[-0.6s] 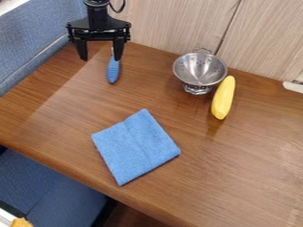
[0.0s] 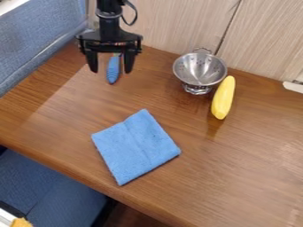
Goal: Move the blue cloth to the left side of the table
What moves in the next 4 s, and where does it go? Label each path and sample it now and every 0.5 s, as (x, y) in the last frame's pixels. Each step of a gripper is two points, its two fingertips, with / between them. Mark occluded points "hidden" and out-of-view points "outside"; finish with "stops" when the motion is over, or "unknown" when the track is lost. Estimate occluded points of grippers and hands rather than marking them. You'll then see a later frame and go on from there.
blue cloth: (135, 146) (135, 146) (135, 146) (136, 145) (134, 138) (115, 119) (88, 103) (75, 102) (71, 105)
black robot gripper: (95, 72)/(128, 73) (102, 102)/(136, 105) (109, 133)/(145, 137) (115, 149)/(150, 153) (116, 146)/(149, 150) (99, 127)/(131, 127) (74, 113)/(105, 109) (61, 108)/(92, 102) (56, 103)/(89, 97)

